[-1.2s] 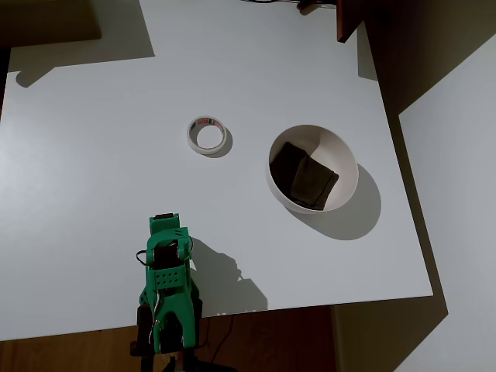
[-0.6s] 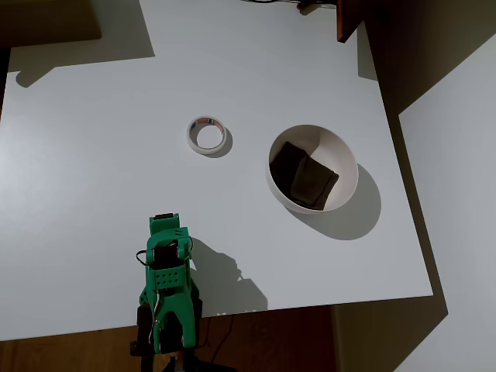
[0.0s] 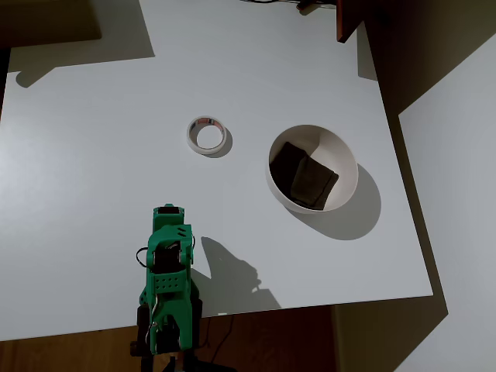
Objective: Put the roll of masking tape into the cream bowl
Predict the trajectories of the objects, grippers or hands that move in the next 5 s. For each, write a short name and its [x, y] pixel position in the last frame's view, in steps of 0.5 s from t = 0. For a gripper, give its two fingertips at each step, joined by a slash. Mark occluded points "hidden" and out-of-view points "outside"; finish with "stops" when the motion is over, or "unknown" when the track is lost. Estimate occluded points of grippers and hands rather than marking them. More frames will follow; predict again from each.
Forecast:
roll of masking tape: [207, 135] [207, 135] [207, 135] [207, 135] [207, 135] [207, 135] [207, 135] [205, 134] [199, 130] [190, 99] [217, 100]
gripper: [171, 209]/[171, 209] [178, 190]/[178, 190] [192, 162]/[193, 161] [201, 149]/[205, 132] [210, 150]/[214, 132] [206, 152]/[210, 135] [210, 162]/[214, 148] [205, 160]/[206, 156] [195, 153]/[196, 150] [190, 125]/[191, 121] [214, 129]/[216, 125]

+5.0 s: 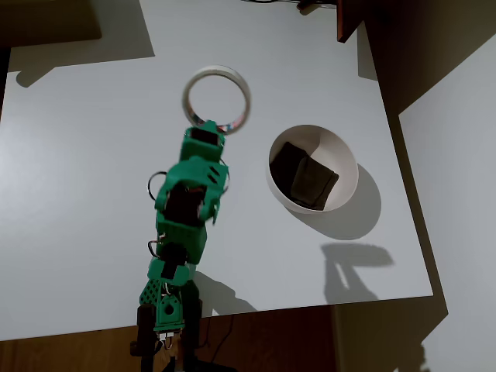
roll of masking tape: [217, 100] [311, 135] [315, 149] [313, 162] [312, 174] stops
gripper: [214, 129]/[216, 125] [300, 155]/[302, 152] [318, 173]/[320, 170] [310, 182]/[313, 180] [309, 177]/[312, 174] [283, 145]/[283, 145] [201, 133]/[201, 133] [167, 175]/[167, 175] [168, 200]/[168, 200] [169, 213]/[169, 213] [168, 222]/[168, 222]

